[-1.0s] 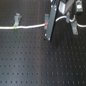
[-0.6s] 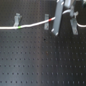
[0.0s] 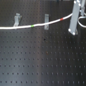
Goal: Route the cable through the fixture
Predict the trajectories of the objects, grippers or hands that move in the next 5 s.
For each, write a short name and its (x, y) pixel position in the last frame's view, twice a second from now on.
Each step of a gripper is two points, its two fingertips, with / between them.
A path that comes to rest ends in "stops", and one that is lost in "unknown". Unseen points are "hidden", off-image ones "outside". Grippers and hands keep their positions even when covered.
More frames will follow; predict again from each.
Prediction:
white cable with red and green marks: (49, 23) (47, 24) (45, 25) (45, 25) (44, 25) (44, 26) (46, 26) (51, 23) (51, 22) stops
robot gripper: (82, 16)/(83, 16) outside outside outside outside outside outside (81, 10)/(82, 10) (76, 10)/(78, 10) (75, 11)/(77, 11) (74, 12)/(75, 12)

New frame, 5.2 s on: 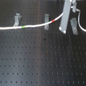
white cable with red and green marks: (51, 22) (51, 22) (50, 23) (50, 23) (49, 23) (49, 23) (48, 23) (49, 21) (48, 18) (47, 18) (45, 17)
robot gripper: (74, 12)/(75, 12) (73, 13)/(74, 13) (72, 14)/(73, 14) (70, 15)/(71, 15) (68, 15)/(69, 15) (66, 15)/(67, 15) (65, 14)/(67, 14) (66, 10)/(68, 10) (66, 6)/(67, 6) (66, 13)/(67, 13) (65, 17)/(67, 17)

